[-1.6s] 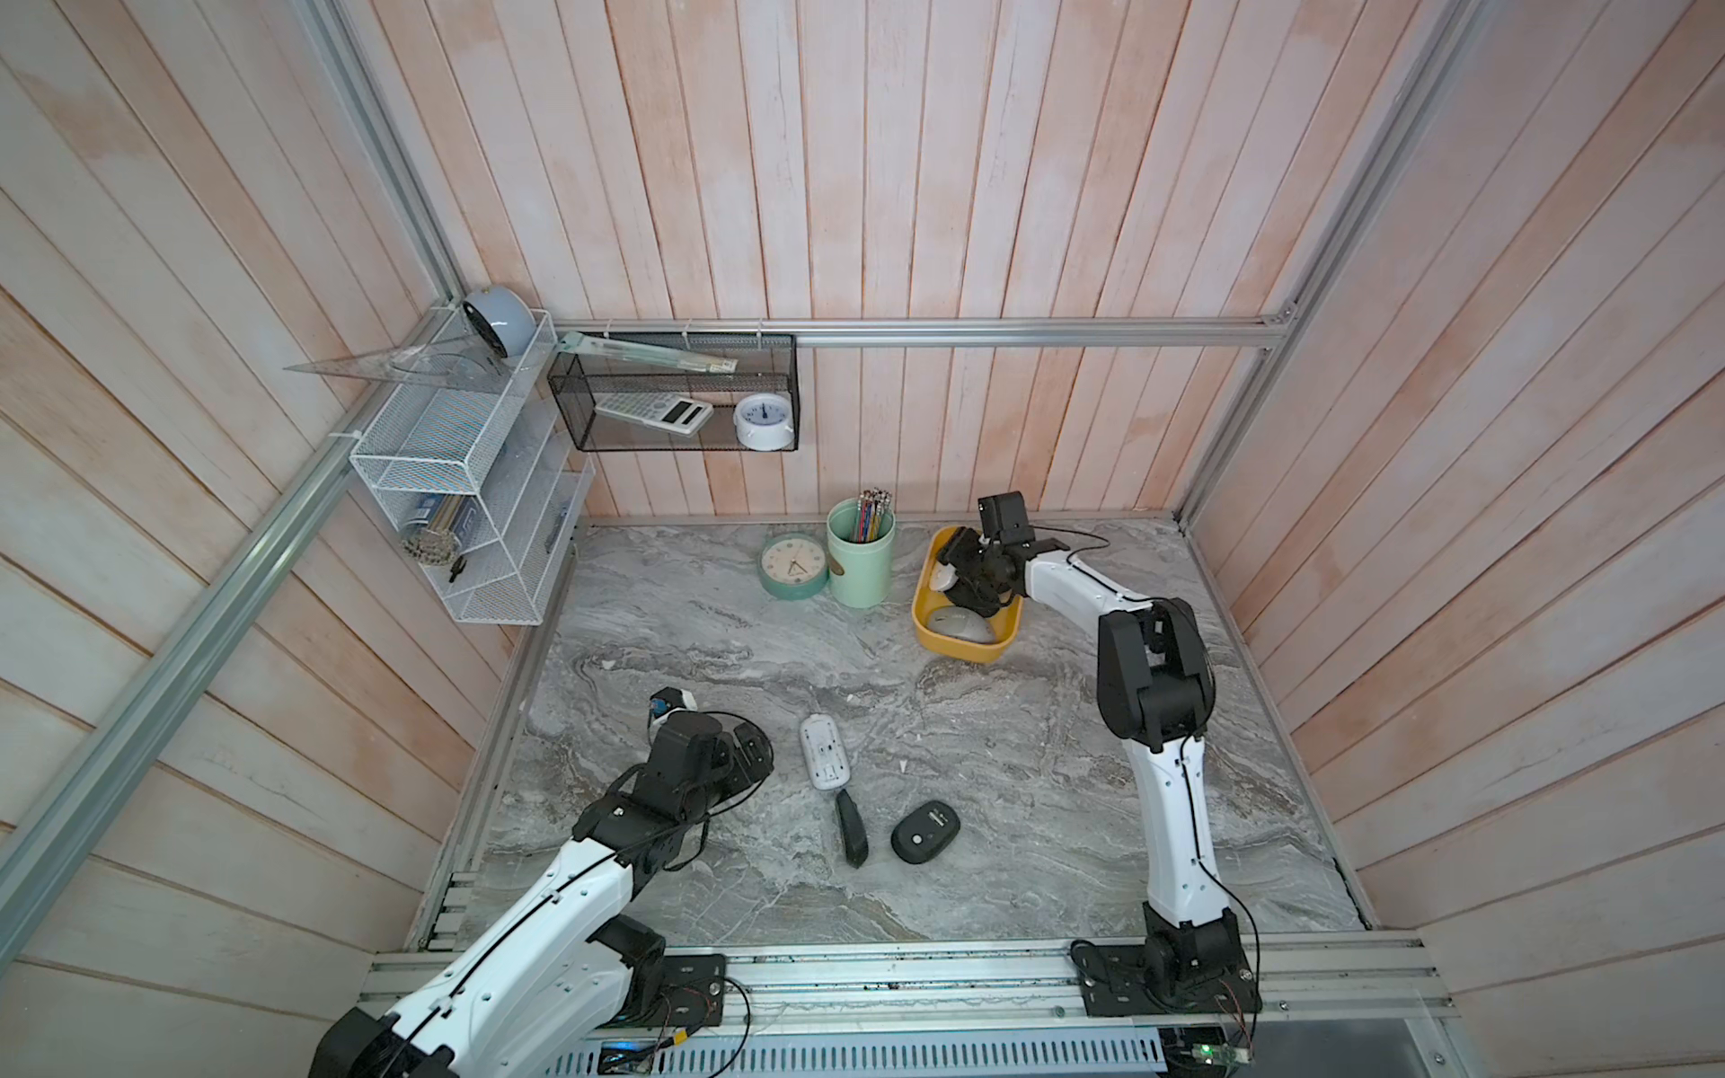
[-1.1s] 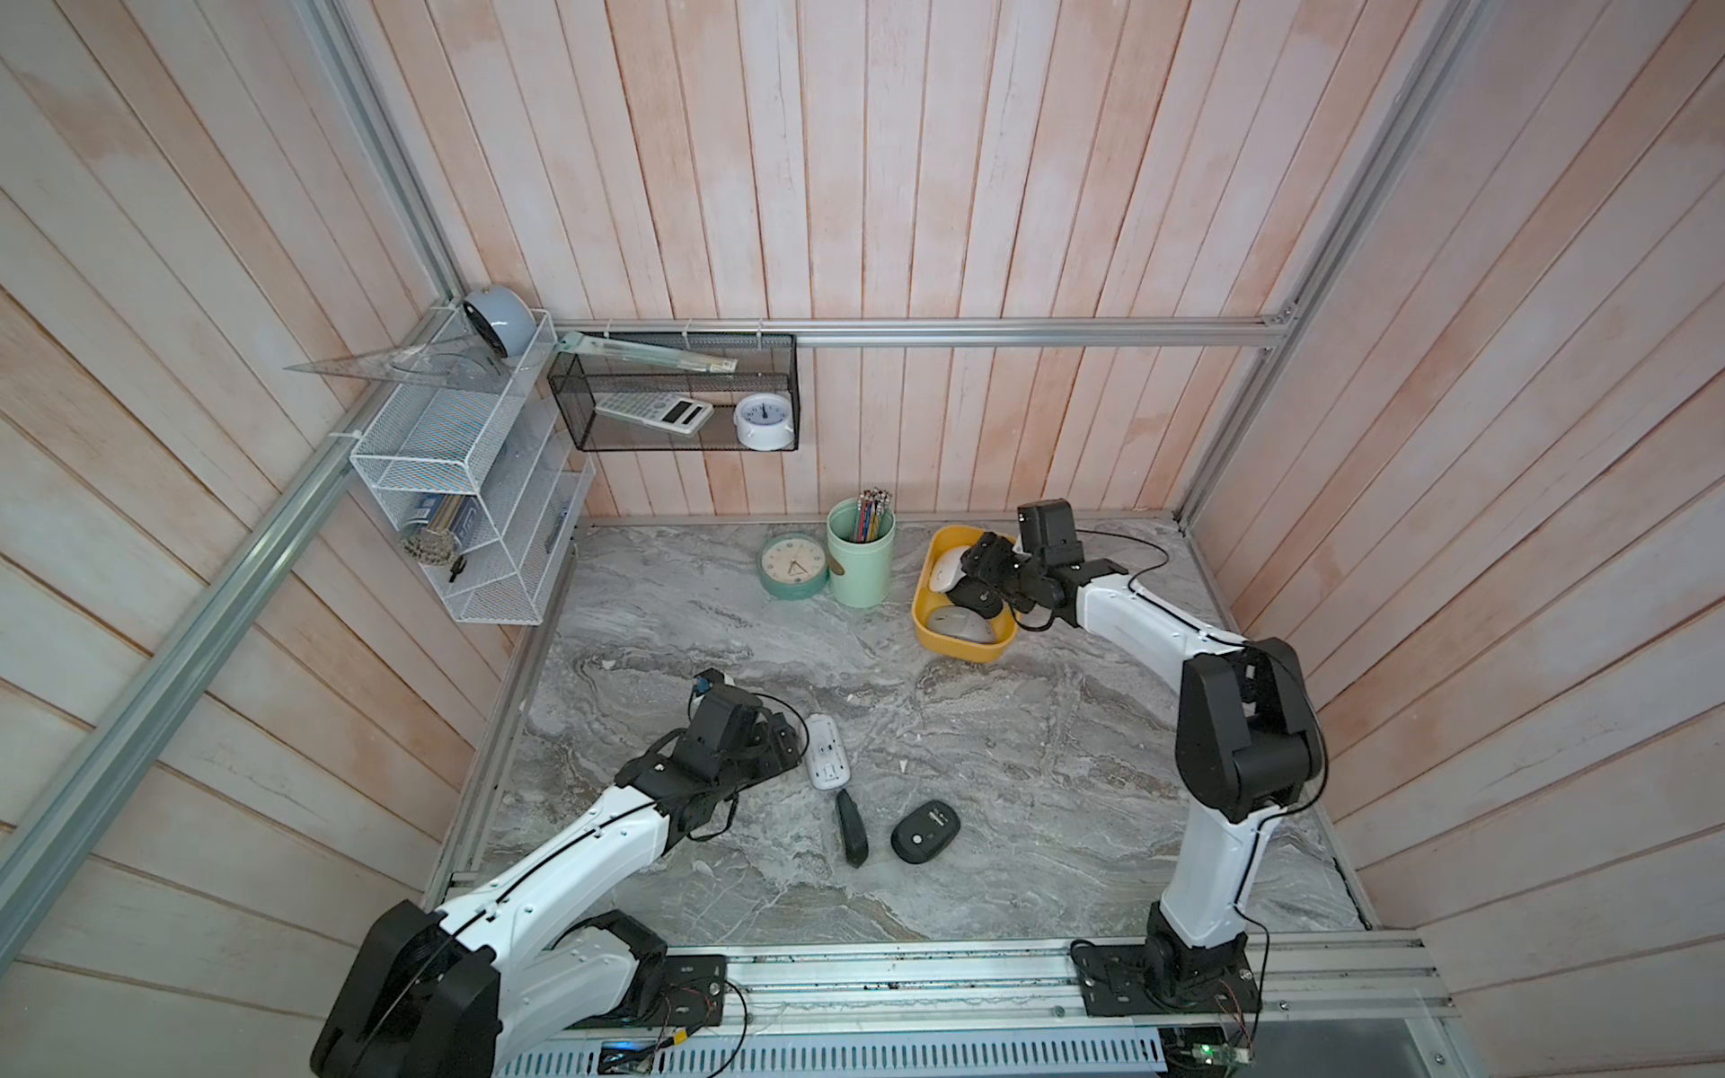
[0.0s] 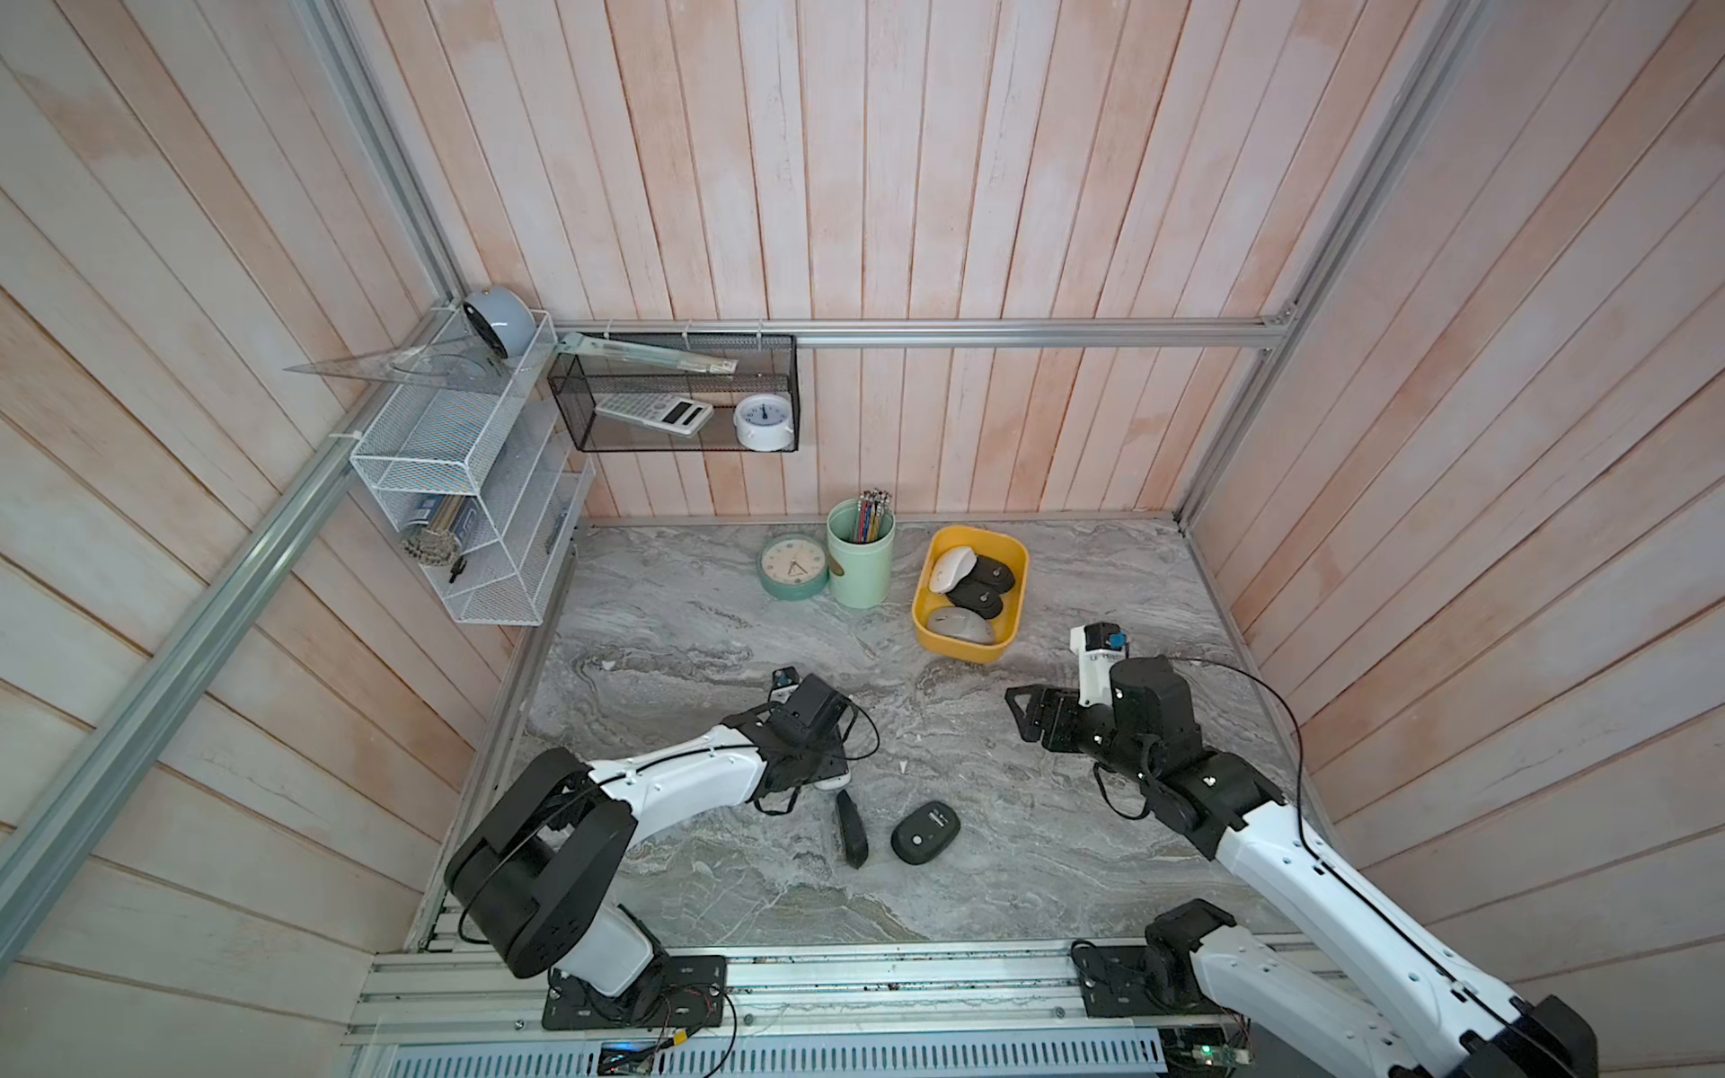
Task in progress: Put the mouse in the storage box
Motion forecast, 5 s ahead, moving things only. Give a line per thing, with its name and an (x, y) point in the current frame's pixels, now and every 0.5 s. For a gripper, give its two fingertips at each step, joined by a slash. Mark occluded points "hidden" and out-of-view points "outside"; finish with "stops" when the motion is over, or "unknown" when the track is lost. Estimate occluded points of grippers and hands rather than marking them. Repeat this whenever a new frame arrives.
white computer mouse: (825, 752) (833, 745) (840, 738) (844, 733) hidden hidden hidden hidden hidden (946, 606) (946, 606)
robot's left gripper: (799, 761)/(838, 752) (816, 748)/(848, 739) (824, 746)/(856, 735) (840, 728)/(858, 721) (845, 729)/(862, 727) (869, 688)/(888, 690) (935, 607)/(952, 612) (940, 570)/(956, 576) (941, 575)/(953, 584) (957, 587)/(967, 599) (968, 591)/(990, 614)
robot's right gripper: (1007, 693)/(1053, 696) (1011, 699)/(1057, 702) (1012, 700)/(1057, 703) (1020, 700)/(1066, 704) (1034, 702)/(1082, 708) (1065, 698)/(1115, 706) (1080, 713)/(1132, 722) (1078, 729)/(1130, 739) stops

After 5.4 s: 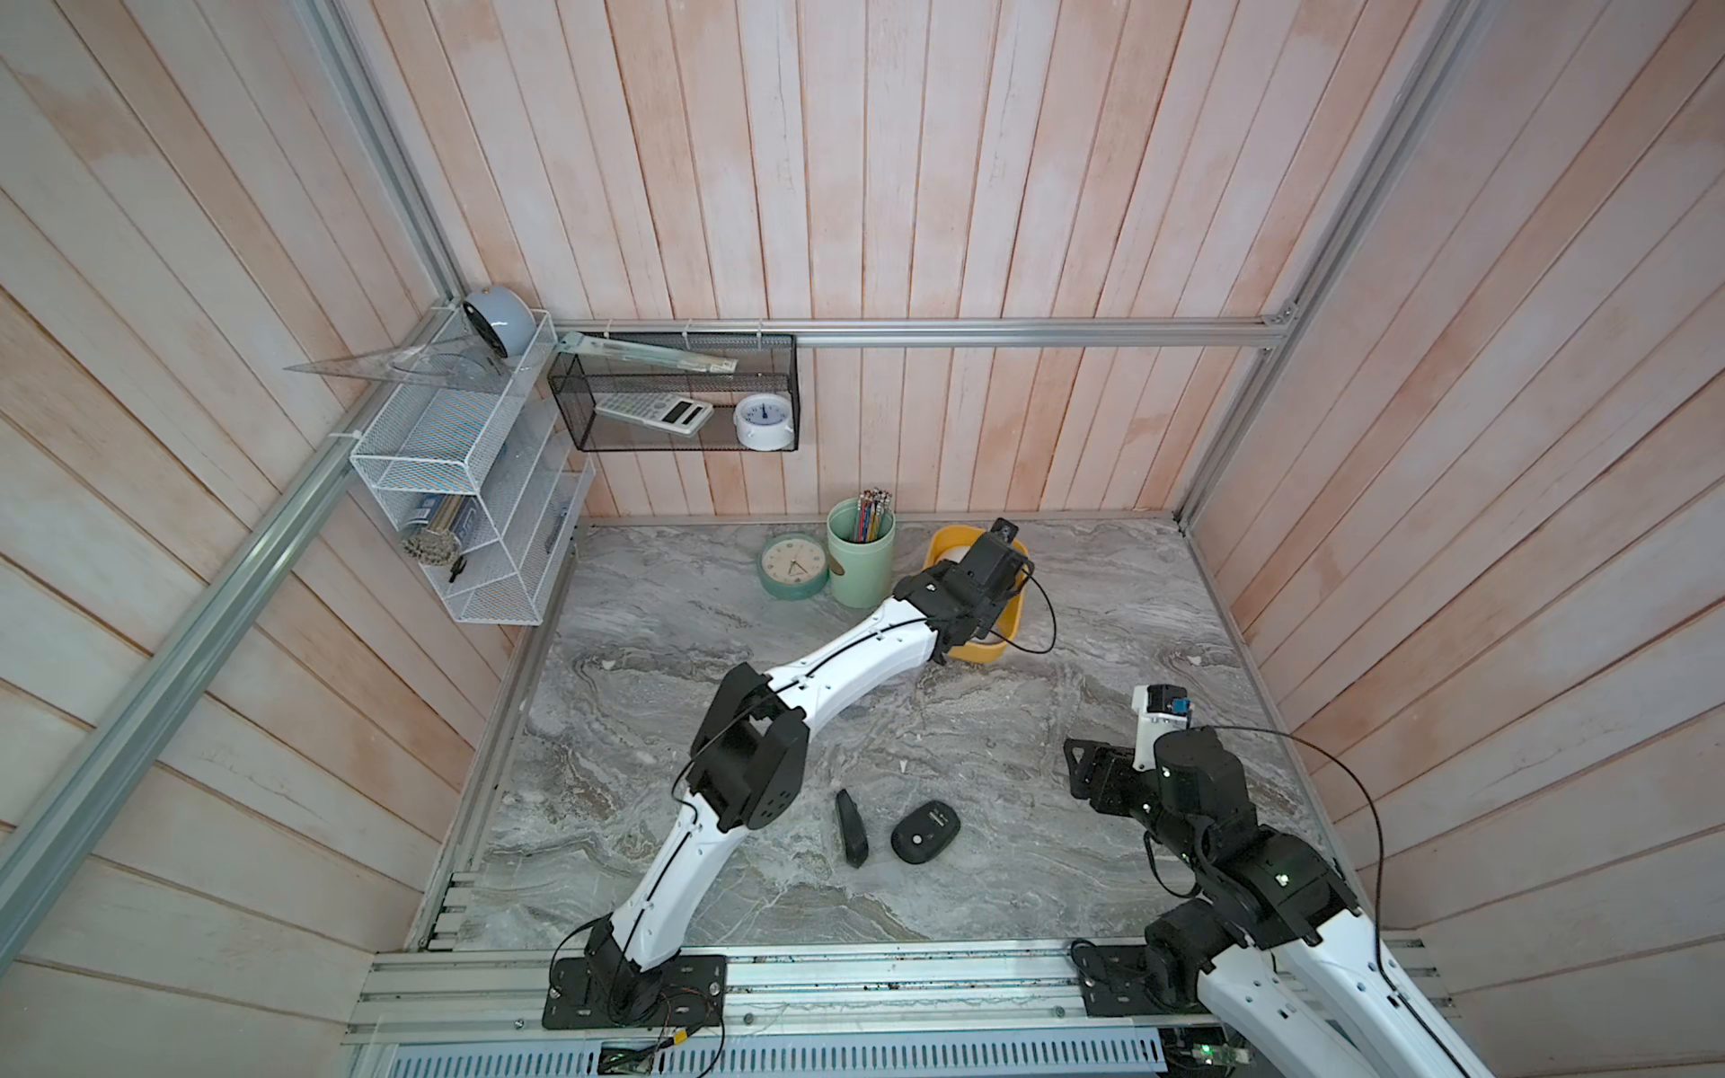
wide black computer mouse: (924, 830) (924, 830) (924, 830) (924, 830) (924, 830) (920, 821) (922, 817) (969, 741) (996, 638) (990, 579) (987, 571)
robot's left gripper: (951, 577)/(981, 595) (767, 617)/(811, 612) (683, 705)/(737, 690) (679, 705)/(734, 690) (680, 705)/(735, 691) (682, 707)/(737, 693) stops
robot's right gripper: (1066, 743)/(1118, 752) (1005, 779)/(1054, 783) (931, 829)/(982, 831) (911, 832)/(962, 846) (911, 827)/(952, 844) (913, 816)/(935, 826) (913, 814)/(934, 821) (936, 755)/(959, 755) (1002, 617)/(1026, 615) (996, 560)/(1017, 555) (990, 550)/(1009, 542)

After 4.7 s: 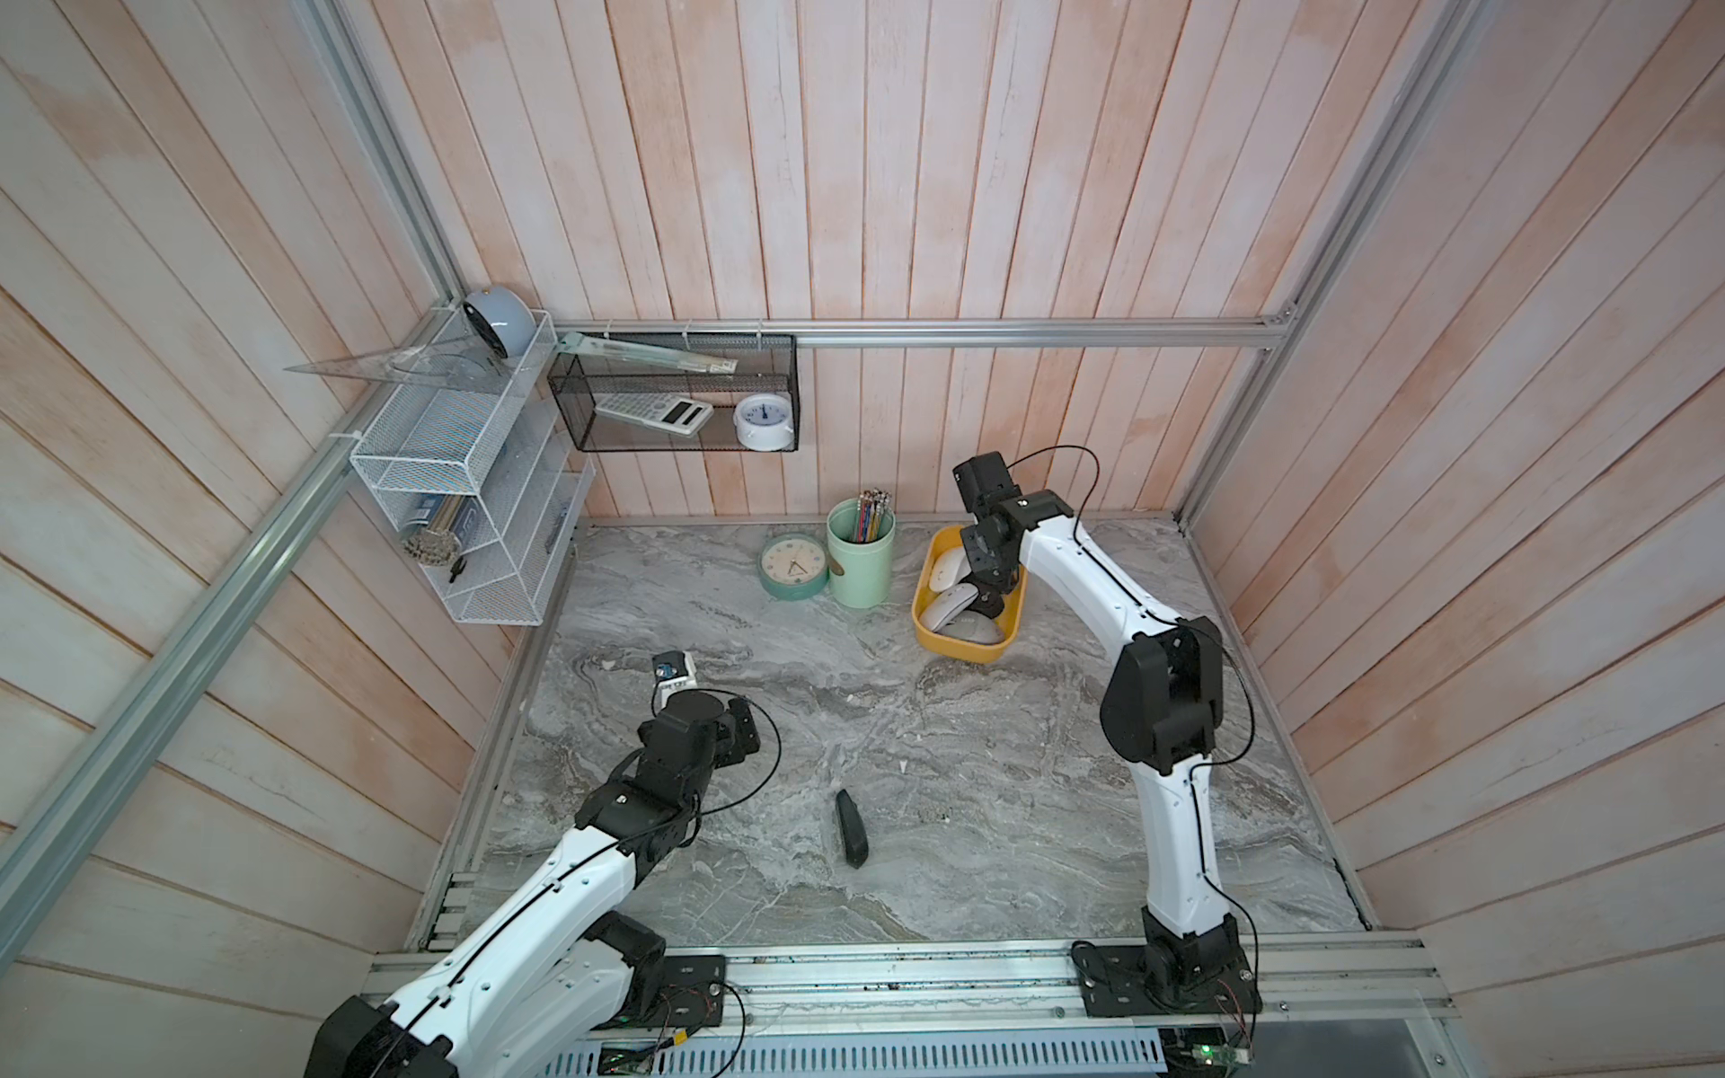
robot's left gripper: (683, 716)/(745, 700) (684, 717)/(746, 702) (684, 720)/(747, 705) (681, 716)/(744, 700) (679, 714)/(743, 697) (669, 715)/(733, 696) stops
robot's right gripper: (991, 548)/(1011, 541) (992, 555)/(1010, 547) (983, 568)/(1001, 555) (971, 571)/(1007, 551) (971, 655)/(1018, 633) (876, 798)/(928, 772) (835, 860)/(885, 831) (837, 859)/(877, 838) (842, 849)/(872, 833) (863, 823)/(885, 812) (979, 677)/(1004, 670)

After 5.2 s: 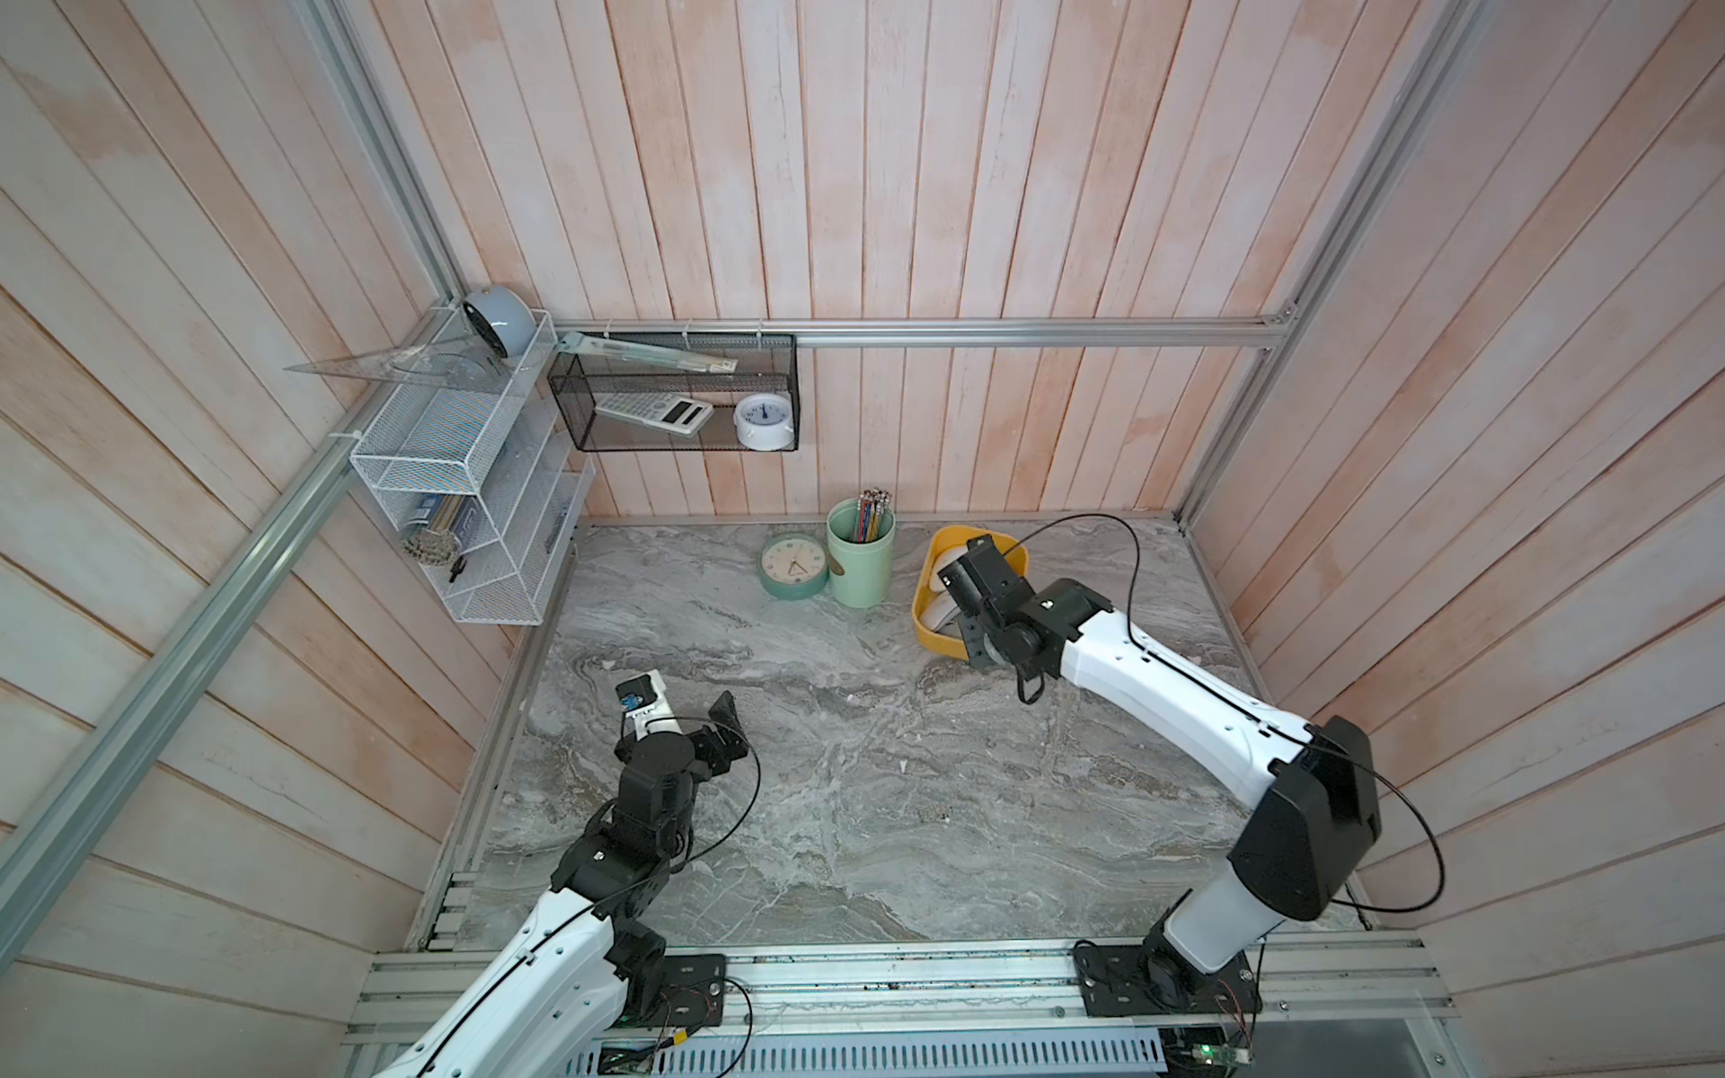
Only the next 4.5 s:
robot's left gripper: (662, 717)/(729, 696) (670, 717)/(736, 697) (670, 715)/(736, 696) (667, 711)/(733, 692) (667, 708)/(733, 690) (668, 713)/(731, 690) (617, 710)/(681, 671) (571, 708)/(640, 665) (557, 727)/(622, 685) (597, 675)/(663, 651)
robot's right gripper: (989, 630)/(1013, 623) (979, 596)/(999, 588) (981, 614)/(999, 604) (954, 622)/(984, 603) (965, 623)/(1001, 608) (1026, 663)/(1077, 656) (1083, 646)/(1160, 659) (1126, 650)/(1201, 670) (1106, 675)/(1177, 689) (1090, 663)/(1158, 672)

